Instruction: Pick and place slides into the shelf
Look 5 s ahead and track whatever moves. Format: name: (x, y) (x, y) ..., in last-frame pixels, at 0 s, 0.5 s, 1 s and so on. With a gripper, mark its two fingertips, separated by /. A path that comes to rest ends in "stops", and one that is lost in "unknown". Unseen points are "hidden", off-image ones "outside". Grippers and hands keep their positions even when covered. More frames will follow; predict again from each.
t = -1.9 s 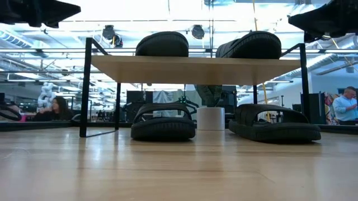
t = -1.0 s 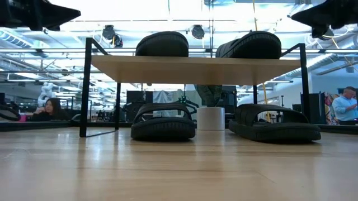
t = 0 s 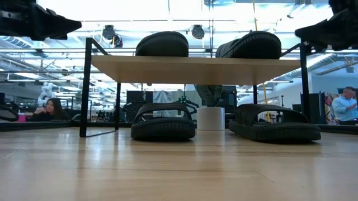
robot's left gripper: (79, 26)/(79, 26) (86, 34)/(86, 34) (85, 50)/(85, 50) (82, 54)/(82, 54) (88, 60)/(87, 60) (88, 60)/(87, 60) (88, 60)/(87, 59) (88, 59)/(87, 59) (88, 60)/(87, 59) (88, 57)/(87, 56) (89, 55)/(88, 54)
robot's right gripper: (298, 31)/(298, 31) (289, 35)/(289, 35) (301, 26)/(301, 26) (303, 26)/(303, 26) (303, 28)/(303, 28) (303, 26)/(303, 26) (303, 24)/(303, 24) (303, 24)/(303, 24) (302, 24)/(302, 24) (302, 21)/(302, 21) (302, 21)/(302, 21)

